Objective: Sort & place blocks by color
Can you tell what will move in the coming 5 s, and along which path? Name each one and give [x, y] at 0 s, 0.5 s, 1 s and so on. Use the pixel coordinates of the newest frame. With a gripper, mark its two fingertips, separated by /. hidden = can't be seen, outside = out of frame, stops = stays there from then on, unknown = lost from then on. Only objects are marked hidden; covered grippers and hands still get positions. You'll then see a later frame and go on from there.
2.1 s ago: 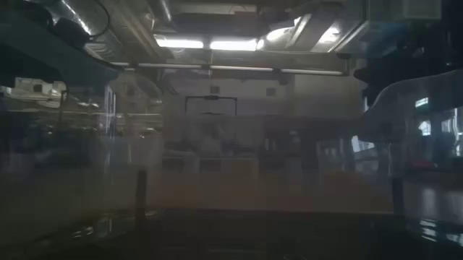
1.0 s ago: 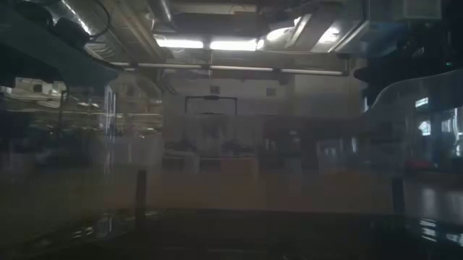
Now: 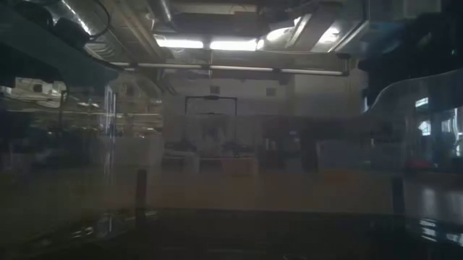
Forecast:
robot's right gripper: [357, 61]/[357, 62] [360, 49]/[360, 49] [366, 63]/[366, 64] [354, 76]/[360, 81] [344, 100]/[351, 105] [342, 124]/[348, 128] [335, 152]/[342, 153] [326, 164]/[334, 165] [322, 166]/[330, 167] [321, 167]/[330, 167] [321, 171]/[330, 171]

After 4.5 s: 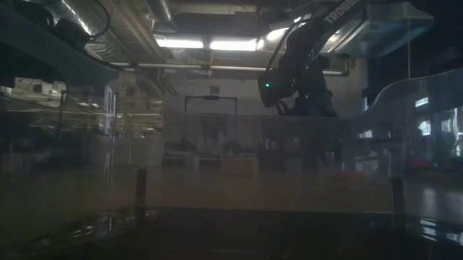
red-orange flat block: [341, 178] [340, 178] [339, 178] [338, 175] [334, 162] [329, 148] [325, 126] [327, 109] [333, 123] [337, 145] [341, 158]
robot's left gripper: [121, 72]/[121, 72] [121, 72]/[121, 72] [121, 72]/[121, 72] [121, 72]/[121, 72] [121, 72]/[121, 72] [121, 72]/[121, 72] [123, 52]/[123, 52] [125, 52]/[125, 52] [150, 45]/[150, 45] [156, 36]/[156, 36] [156, 37]/[156, 37]
robot's right gripper: [321, 167]/[330, 167] [321, 171]/[330, 171] [320, 177]/[329, 176] [317, 178]/[324, 177] [321, 174]/[328, 173] [317, 147]/[322, 145] [315, 119]/[319, 116] [316, 106]/[322, 104] [321, 113]/[328, 111] [332, 145]/[340, 144] [336, 156]/[346, 154]

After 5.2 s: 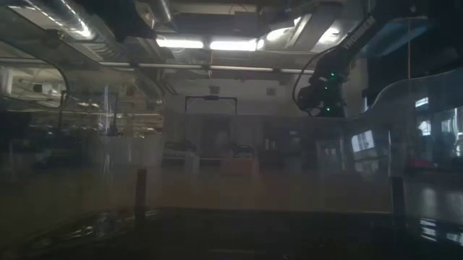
robot's left gripper: [156, 36]/[156, 36] [157, 36]/[157, 36] [141, 58]/[141, 58] [102, 73]/[102, 73] [53, 70]/[53, 70] [55, 73]/[55, 73] [56, 73]/[56, 73] [49, 81]/[57, 66] [51, 84]/[59, 70] [38, 89]/[28, 76] [36, 110]/[20, 108]
robot's right gripper: [338, 157]/[348, 155] [311, 120]/[321, 121] [292, 46]/[295, 53] [291, 22]/[288, 32] outside/[287, 6] stops

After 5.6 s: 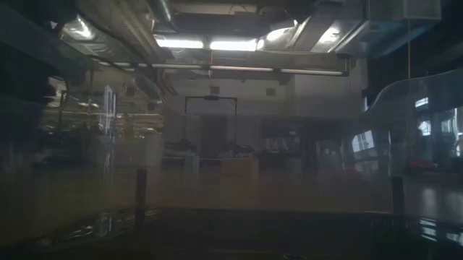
robot's left gripper: [33, 141]/[15, 145] [30, 154]/[10, 163] [31, 161]/[11, 176] [35, 162]/[18, 177] [27, 169]/[20, 175] [46, 156]/[43, 158] [112, 100]/[117, 99] [125, 102]/[133, 102] [136, 135]/[144, 135] [133, 146]/[145, 146] [141, 131]/[151, 131]
robot's right gripper: outside/[286, 8] outside/[286, 8] outside/[286, 8] outside/[282, 6] outside/[282, 6] outside/[281, 7] [285, 6]/[279, 19] [283, 4]/[277, 17] [282, 4]/[276, 16] outside/[271, 12] outside/[270, 11]

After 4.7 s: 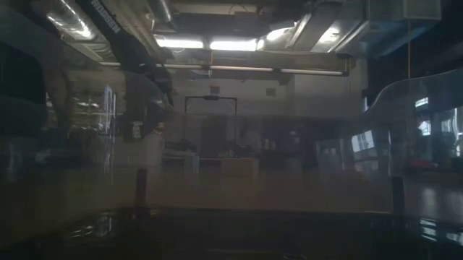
orange wooden block: [236, 168] [236, 168] [236, 168] [236, 168] [236, 168] [235, 168] [234, 168] [230, 167] [223, 167] [219, 167] [218, 168]
robot's left gripper: [133, 146]/[145, 146] [153, 111]/[162, 109] [162, 59]/[164, 48] [142, 42]/[140, 28] [120, 28]/[116, 12] [117, 22]/[112, 4] stops
robot's right gripper: outside/[271, 12] outside/[270, 11] [286, 22]/[281, 36] [262, 78]/[261, 86] [242, 137]/[244, 139] [235, 158]/[239, 159] [235, 174]/[239, 173] [233, 158]/[230, 156] [222, 159]/[217, 155] [219, 158]/[210, 153] [208, 155]/[196, 148]

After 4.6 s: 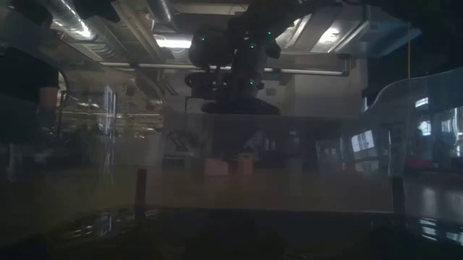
orange wooden block: [218, 168] [218, 168] [217, 169] [213, 157] [194, 114] [170, 73] [161, 56] [157, 52] stops
robot's left gripper: [117, 22]/[112, 4] [117, 22]/[112, 4] [117, 22]/[112, 4] [117, 22]/[112, 4] [116, 31]/[121, 14] [126, 54]/[135, 43] [141, 48]/[150, 35] [144, 55]/[154, 42] [145, 59]/[156, 48] [145, 59]/[155, 47] [150, 54]/[156, 47]
robot's right gripper: [217, 158]/[208, 153] [204, 155]/[192, 147] [209, 172]/[196, 165] [204, 168]/[198, 163] [187, 109]/[186, 103] [171, 69]/[172, 64] [158, 57]/[160, 53] [155, 54]/[158, 49] [154, 54]/[157, 49] [151, 49]/[154, 44] [151, 49]/[154, 43]

